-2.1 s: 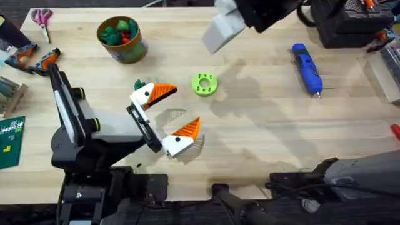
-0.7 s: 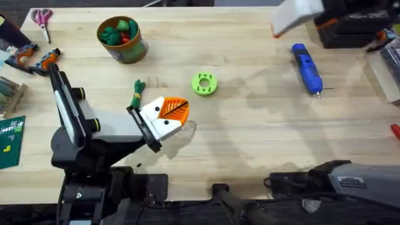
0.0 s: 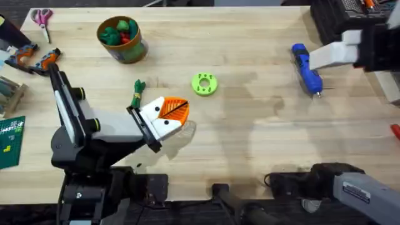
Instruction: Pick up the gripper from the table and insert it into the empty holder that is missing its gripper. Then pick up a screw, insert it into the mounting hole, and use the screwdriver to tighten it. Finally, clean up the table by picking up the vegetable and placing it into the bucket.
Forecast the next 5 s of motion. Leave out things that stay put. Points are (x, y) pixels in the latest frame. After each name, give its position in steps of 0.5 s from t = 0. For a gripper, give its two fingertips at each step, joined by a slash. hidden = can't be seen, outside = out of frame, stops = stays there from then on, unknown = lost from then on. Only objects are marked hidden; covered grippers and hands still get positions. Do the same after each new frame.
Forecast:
blue electric screwdriver: (308, 69) (308, 69) (308, 69) (308, 69) (308, 69) (308, 69) (308, 74) (317, 67) (300, 52) (266, 44) (222, 41)
right gripper: (312, 69)/(355, 65) (307, 49)/(344, 47) (300, 55)/(334, 52) (292, 60)/(324, 57) (286, 66)/(316, 61) (290, 66)/(312, 61) (295, 68)/(313, 66) (304, 56)/(322, 58) (286, 37)/(298, 38) (258, 24)/(265, 24) (212, 25)/(220, 16)

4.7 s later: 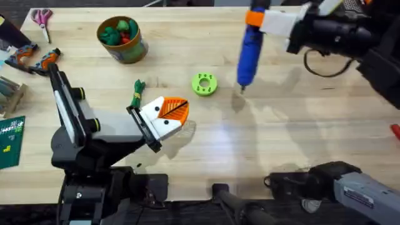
blue electric screwdriver: (252, 41) (201, 41) (155, 43) (130, 47) (128, 48) (128, 49) (129, 49) (129, 49) (129, 50) (129, 52) (126, 48)
right gripper: (246, 18)/(252, 19) (190, 29)/(199, 15) (140, 44)/(151, 17) (114, 54)/(125, 22) (111, 52)/(122, 23) (112, 52)/(122, 23) (112, 51)/(122, 24) (112, 51)/(123, 24) (112, 51)/(122, 25) (111, 52)/(122, 26) (107, 47)/(118, 20)

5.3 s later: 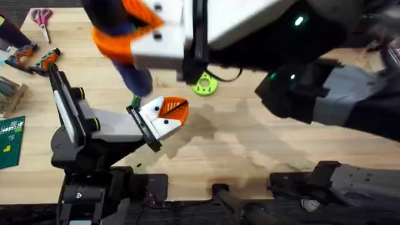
blue electric screwdriver: (119, 36) (141, 28) (222, 20) (258, 38) (256, 40) (255, 42) stops
left gripper: (187, 101)/(188, 103) (187, 101)/(188, 103) (187, 101)/(188, 103) (187, 101)/(188, 103) (183, 96)/(192, 108) (179, 91)/(197, 113) (174, 85)/(198, 112) (143, 95)/(172, 97) (112, 82)/(150, 82) (115, 86)/(153, 87) (126, 92)/(154, 96)
right gripper: (93, 31)/(107, 1) (106, 5)/(117, 0) (214, 24)/(217, 10) (242, 40)/(245, 30) (241, 52)/(245, 33) (240, 64)/(245, 36) (235, 68)/(250, 37) (254, 55)/(288, 45) (275, 63)/(314, 60) (277, 69)/(317, 66) (278, 70)/(318, 66)

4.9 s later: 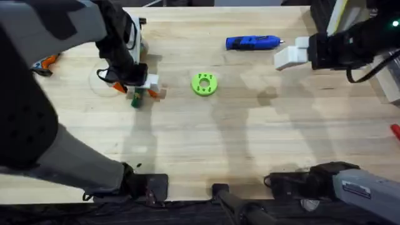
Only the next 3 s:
green toy asparagus bunch: (138, 93) (136, 90) (130, 73) (116, 37) (111, 26) (112, 31) (113, 34)
left gripper: (124, 92)/(156, 97) (130, 89)/(147, 93) (128, 72)/(136, 74) (112, 34)/(121, 35) (104, 24)/(119, 24) (100, 31)/(124, 33) (97, 36)/(127, 38)

